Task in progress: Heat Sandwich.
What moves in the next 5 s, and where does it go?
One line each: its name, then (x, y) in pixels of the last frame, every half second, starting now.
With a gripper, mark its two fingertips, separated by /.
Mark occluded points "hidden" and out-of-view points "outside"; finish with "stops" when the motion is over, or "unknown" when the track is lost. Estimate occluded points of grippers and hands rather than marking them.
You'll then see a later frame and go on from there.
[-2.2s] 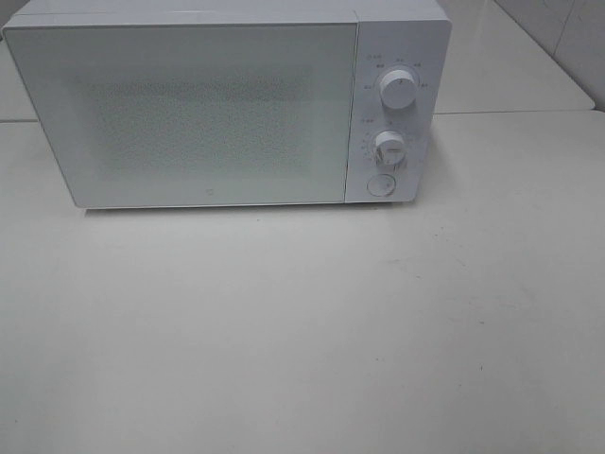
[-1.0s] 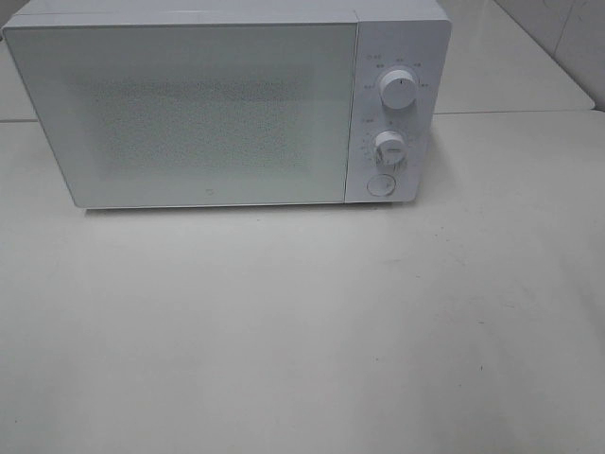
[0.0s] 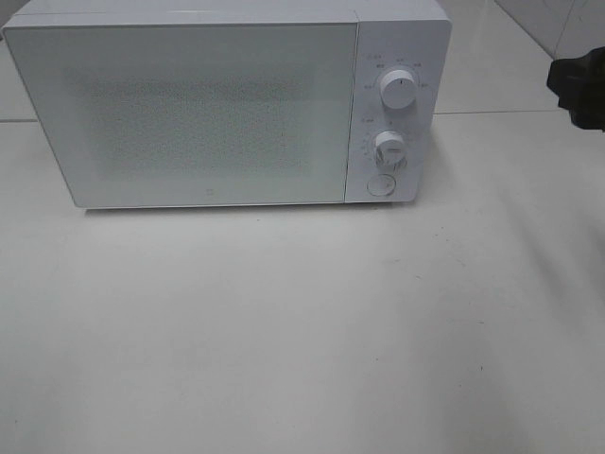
black robot gripper: (563, 95)/(569, 95) (509, 140)/(514, 140) (456, 183)/(462, 183) (423, 207)/(428, 207) (415, 214)/(420, 216) (426, 216)/(429, 221) (432, 218)/(433, 224) (432, 219)/(432, 225) (407, 208)/(407, 214) (389, 196)/(389, 202) (385, 188)/(385, 194)

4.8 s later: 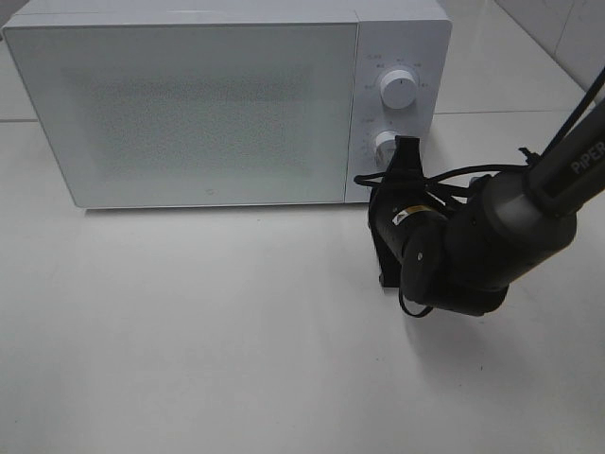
white microwave door: (194, 116) (194, 116) (194, 116) (192, 127) (171, 149) (146, 174) (120, 198) (115, 203) stops
black robot gripper: (386, 191)/(386, 197) (384, 184)/(384, 190) (383, 182)/(383, 187) (381, 182)/(381, 187) (381, 182)/(381, 187) (382, 182)/(382, 187) (384, 182)/(384, 187) (381, 187)/(382, 192) (377, 194)/(380, 199) (375, 206)/(378, 212) (381, 217)/(384, 228)

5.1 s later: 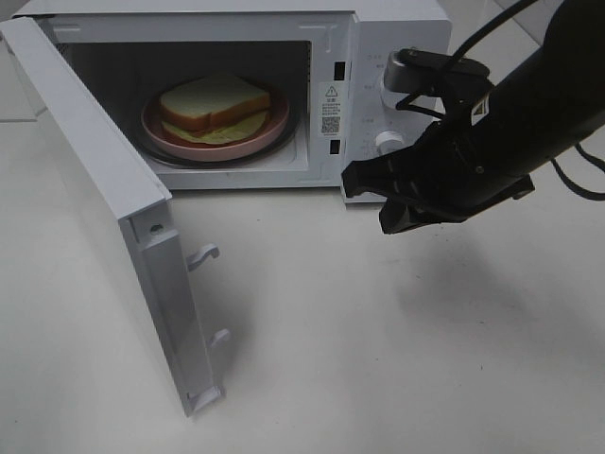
black robot gripper: (382, 219)/(386, 231) (397, 233)/(402, 247) (411, 247)/(417, 263) (420, 226)/(432, 282) (429, 191)/(449, 279) (377, 150)/(400, 233) (332, 131)/(355, 205) (294, 119)/(317, 187) (264, 116)/(286, 181) (246, 117)/(263, 182) (235, 113)/(248, 173)

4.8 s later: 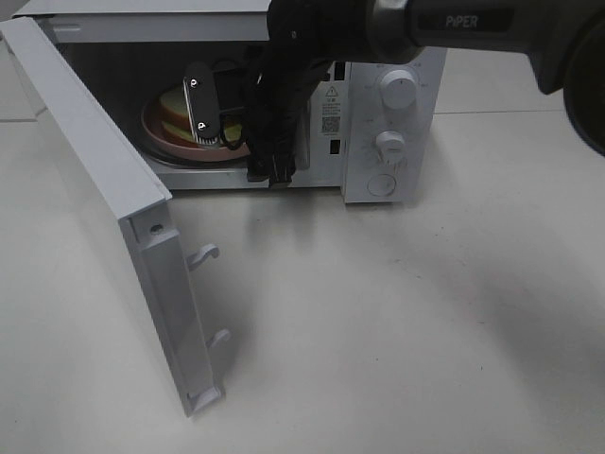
pink plate with sandwich: (216, 119) (216, 119) (216, 119) (218, 119) (223, 121) (227, 126) (228, 135) (222, 145) (221, 148) (236, 153) (269, 160)
black robot gripper: (237, 113)/(251, 175) (232, 113)/(243, 170) (230, 128)/(240, 172) (230, 144)/(234, 161) (235, 149)/(238, 160) (244, 153)/(247, 163) (260, 158)/(264, 168) (270, 164)/(274, 173) (278, 164)/(282, 174) (297, 170)/(301, 180) (330, 185)/(334, 197)

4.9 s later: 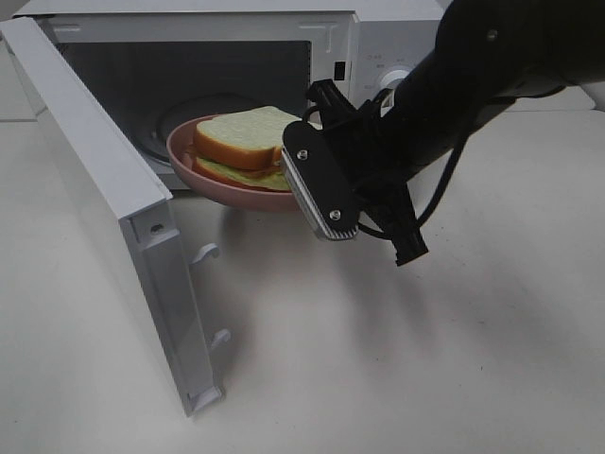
pink plate with sandwich: (260, 159) (303, 165) (347, 171) (438, 191) (519, 194) (575, 191) (601, 186) (603, 182) hidden hidden hidden
black robot gripper: (321, 181)/(325, 191) (362, 204)/(369, 219) (403, 227)/(413, 247) (491, 257)/(502, 280) (564, 264)/(574, 287) outside outside outside outside (603, 271)/(603, 289) (592, 284)/(588, 303)

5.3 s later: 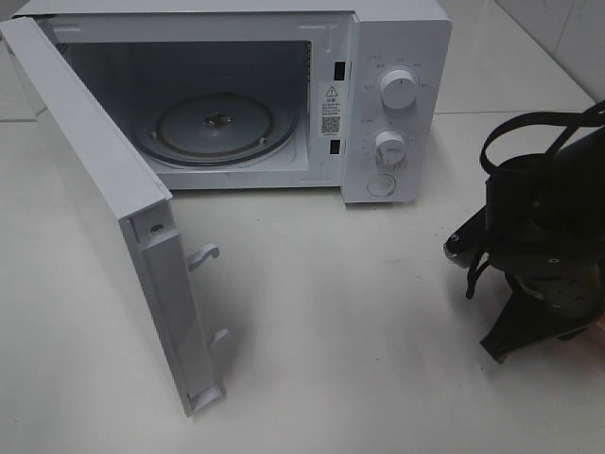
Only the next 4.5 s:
black robot gripper: (580, 291)/(573, 310) (570, 295)/(560, 315) (566, 296)/(551, 319) (574, 303)/(540, 320) (581, 314)/(531, 317) outside outside outside outside outside

